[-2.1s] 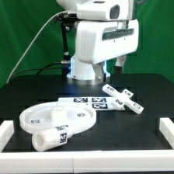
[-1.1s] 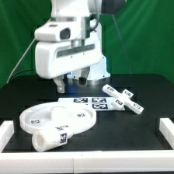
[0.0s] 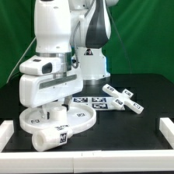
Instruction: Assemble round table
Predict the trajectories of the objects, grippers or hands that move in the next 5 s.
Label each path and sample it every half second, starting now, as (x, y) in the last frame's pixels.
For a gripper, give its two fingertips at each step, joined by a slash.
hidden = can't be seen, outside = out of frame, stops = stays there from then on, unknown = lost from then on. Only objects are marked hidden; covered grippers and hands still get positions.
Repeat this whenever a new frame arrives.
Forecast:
white round tabletop: (58, 119) (55, 120) (52, 105) (81, 105) (83, 109) (113, 124) (117, 126) (122, 136) stops
gripper: (47, 118)/(63, 111) (48, 118)/(59, 114) (45, 103)/(56, 99) (70, 101)/(83, 97) (74, 105)/(87, 102) (105, 119)/(118, 115) (108, 122)/(122, 118) (112, 134)/(126, 129) (108, 135)/(129, 128) (95, 114)/(119, 109) (93, 115)/(118, 110)

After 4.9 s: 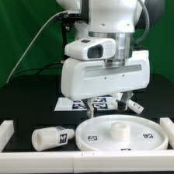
white cylindrical table leg: (52, 139) (52, 139) (52, 139) (52, 139) (52, 139) (52, 139) (52, 139) (52, 139) (52, 139) (53, 134) (55, 121)
gripper: (94, 116)/(119, 110) (71, 110)/(101, 107) (64, 112)/(96, 112) (49, 119)/(75, 123) (26, 125)/(49, 130) (26, 120)/(47, 126) (33, 118)/(54, 125) (39, 127)/(61, 135) (38, 137)/(59, 146) (39, 139)/(52, 144) (44, 123)/(58, 127)

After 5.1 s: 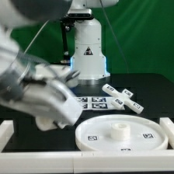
white cylindrical table leg: (55, 119) (86, 100) (117, 97) (131, 96) (128, 89) (124, 95) (120, 103) (123, 106) (122, 109) (120, 110) (117, 110)
gripper: (48, 116)/(63, 120) (75, 103)/(91, 106) (108, 95)/(126, 96) (130, 98)/(149, 97) (119, 82)/(138, 82) (113, 89)/(133, 90) (111, 96)/(130, 99) (113, 100)/(132, 102) (113, 101)/(132, 104) (106, 93)/(135, 96) (95, 89)/(124, 91)

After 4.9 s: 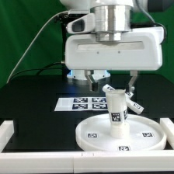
white cylindrical table leg: (117, 110) (117, 110) (118, 109) (118, 109) (120, 111) (122, 112) stops
gripper: (97, 90)/(127, 91) (95, 89)/(124, 91) (100, 97)/(129, 99) (107, 99)/(125, 101) (112, 99)/(124, 103) (120, 101)/(121, 106) (126, 102)/(119, 105) (113, 102)/(120, 105) (112, 104)/(132, 107) (109, 105)/(138, 106) (112, 105)/(142, 104)

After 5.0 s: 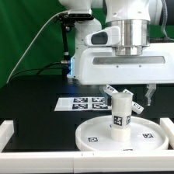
gripper: (112, 105)/(142, 104) (115, 105)/(135, 105) (113, 105)/(130, 107) (114, 104)/(124, 108) (124, 104)/(119, 108) (122, 103)/(120, 108) (116, 104)/(129, 108) (110, 105)/(137, 106) (105, 106)/(136, 106) (107, 105)/(131, 104) (110, 105)/(129, 105)

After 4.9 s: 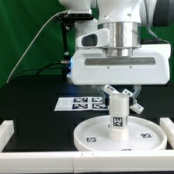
gripper: (110, 105)/(129, 105) (114, 104)/(129, 106) (122, 104)/(126, 107) (117, 104)/(126, 107) (110, 105)/(134, 107) (110, 106)/(141, 104) (108, 107)/(135, 103) (116, 106)/(130, 103) (113, 105)/(131, 104) (113, 105)/(131, 107) (113, 104)/(126, 107)

